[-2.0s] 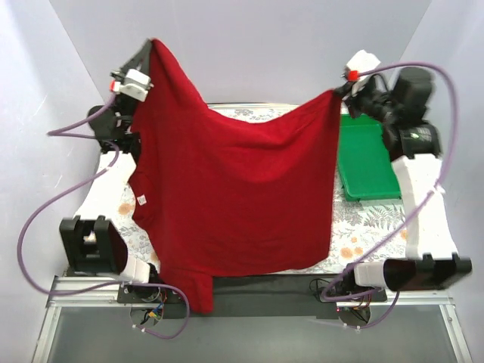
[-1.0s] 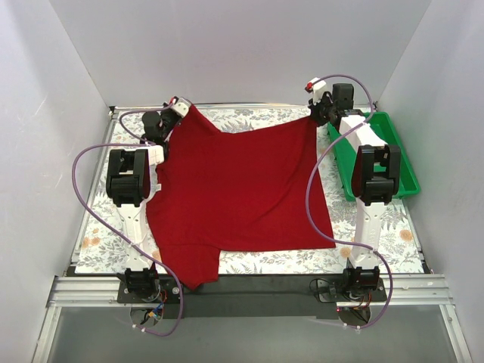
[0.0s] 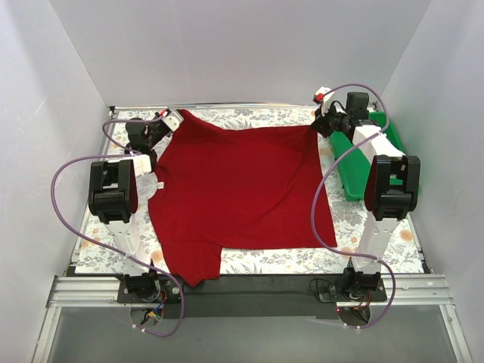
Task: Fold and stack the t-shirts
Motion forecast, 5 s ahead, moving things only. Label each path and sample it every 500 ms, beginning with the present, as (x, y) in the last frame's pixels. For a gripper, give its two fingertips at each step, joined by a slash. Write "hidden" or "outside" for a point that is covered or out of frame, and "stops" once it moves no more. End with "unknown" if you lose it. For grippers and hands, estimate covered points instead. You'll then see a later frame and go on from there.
red t-shirt: (234, 193) (234, 195) (234, 198) (234, 201) (235, 204) stops
robot's left gripper: (178, 109)/(180, 111) (177, 117)/(179, 119) (175, 127)/(176, 129) (173, 133)/(175, 135) (174, 139)/(176, 141) (176, 144)/(178, 146) (177, 148)/(179, 149) (181, 153)/(183, 155) (182, 156)/(184, 158) (183, 159)/(184, 161) (163, 145)/(180, 153)
robot's right gripper: (311, 126)/(312, 125) (319, 132)/(320, 131) (317, 141)/(318, 139) (319, 141)/(320, 140) (320, 145)/(321, 144) (321, 149)/(322, 147) (321, 151)/(322, 149) (320, 155)/(323, 151) (320, 154)/(325, 146) (317, 164)/(323, 156) (316, 168)/(321, 159)

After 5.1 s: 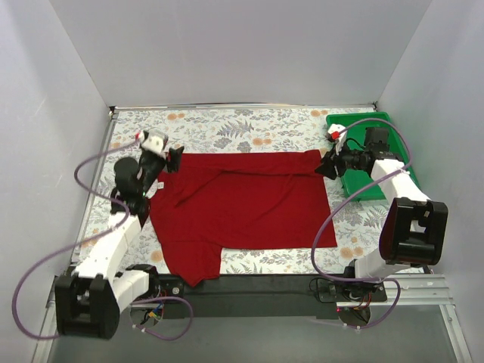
robot's left gripper: (168, 139)/(184, 146) (192, 173)/(204, 172) (194, 174)/(206, 174) (199, 178)/(208, 179) (196, 177)/(207, 178) (207, 190)/(218, 193) (185, 163)/(200, 162) (166, 159)/(176, 152) (168, 157)/(173, 154) (163, 151)/(165, 149) (144, 150)/(160, 138)
robot's right gripper: (315, 170)/(320, 161) (309, 188)/(314, 180) (309, 188)/(314, 180) (309, 188)/(314, 180) (309, 189)/(314, 180) (309, 189)/(313, 180) (309, 189)/(314, 180) (309, 190)/(314, 182) (309, 190)/(314, 182) (309, 190)/(315, 182) (313, 194)/(318, 181)

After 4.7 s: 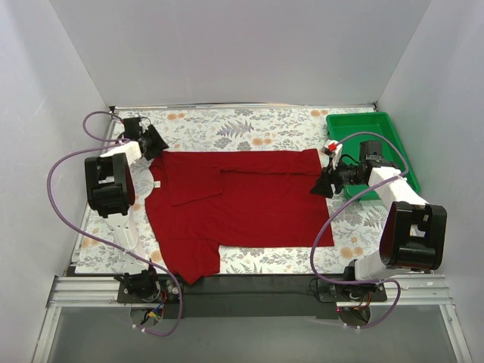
red t-shirt: (233, 205) (233, 205) (233, 205) (233, 205) (233, 205) (233, 205) (233, 205) (233, 205) (233, 205) (233, 204) (232, 195)
robot's left gripper: (158, 153)/(167, 146) (133, 147)/(153, 131) (155, 205)/(166, 183) (154, 213)/(171, 193) (157, 178)/(169, 164) (161, 159)/(167, 152) (161, 153)/(164, 149) (162, 152)/(164, 150) (159, 152)/(161, 150) (159, 154)/(161, 152) (157, 148)/(159, 147)
robot's right gripper: (310, 191)/(316, 182) (311, 218)/(311, 198) (308, 255)/(301, 236) (303, 256)/(295, 237) (290, 207)/(292, 191) (296, 172)/(303, 162) (299, 158)/(307, 153) (304, 150)/(311, 147) (309, 152)/(317, 149) (309, 153)/(318, 150) (310, 146)/(312, 145)

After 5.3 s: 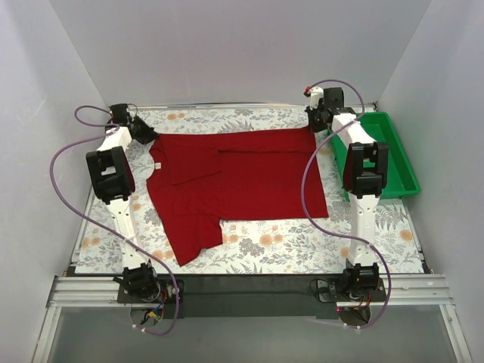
red t-shirt: (231, 183) (231, 177) (231, 175) (231, 175) (231, 175) (231, 175) (231, 175) (231, 175) (232, 175) (233, 172) (234, 167)
robot's left gripper: (158, 136)/(159, 134) (150, 130)/(155, 122) (169, 178)/(178, 168) (177, 237)/(186, 222) (182, 258)/(189, 248) (181, 258)/(187, 250) (185, 253)/(186, 251) (186, 245)/(188, 243) (187, 241)/(189, 239) (186, 220)/(188, 218) (181, 189)/(183, 187)
robot's right gripper: (310, 129)/(311, 128) (306, 125)/(321, 118) (301, 207)/(301, 187) (300, 222)/(299, 202) (300, 220)/(300, 201) (301, 219)/(302, 200) (308, 216)/(309, 196) (319, 209)/(318, 193) (326, 209)/(325, 198) (325, 205)/(325, 202) (321, 184)/(322, 182)

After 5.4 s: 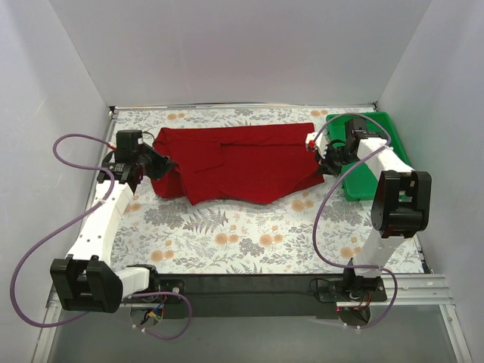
red t-shirt: (234, 162) (235, 158) (234, 156) stops
robot's left gripper: (174, 165)/(175, 163) (169, 150)/(170, 147) (164, 141)/(165, 139) (166, 130)/(167, 128) (169, 126)/(170, 125) (170, 124)/(172, 122) (172, 125)/(173, 123) (172, 119)/(173, 118) (174, 122)/(175, 120) (175, 124)/(180, 117) (164, 129)/(174, 120)
robot's right gripper: (317, 174)/(318, 172) (314, 162)/(315, 161) (313, 156)/(314, 154) (312, 156)/(313, 154) (316, 156)/(316, 154) (319, 157)/(320, 156) (320, 156)/(321, 155) (322, 156)/(323, 155) (323, 156)/(324, 155) (320, 156)/(325, 152) (314, 157)/(320, 150)

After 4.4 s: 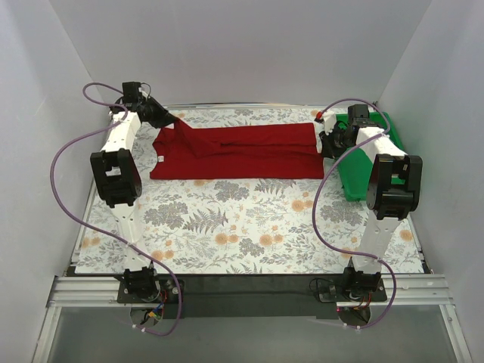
red t-shirt: (236, 152) (236, 153) (236, 153) (236, 153) (236, 153) (236, 153) (236, 153) (237, 157) (238, 160) (238, 165) (237, 171)
robot's left gripper: (175, 121)/(177, 118) (168, 123)/(177, 113) (157, 160)/(169, 153) (154, 167)/(166, 162) (157, 170)/(165, 167) (160, 169)/(162, 168) (160, 169)/(162, 168) (160, 169)/(162, 168) (153, 173)/(155, 172) (147, 187)/(149, 186) (141, 185)/(154, 180)
robot's right gripper: (322, 156)/(324, 153) (316, 155)/(322, 149) (308, 172)/(314, 166) (310, 176)/(317, 170) (314, 176)/(324, 172) (316, 173)/(328, 170) (316, 174)/(326, 172) (319, 173)/(322, 173) (322, 180)/(324, 180) (321, 196)/(323, 195) (317, 201)/(326, 192)

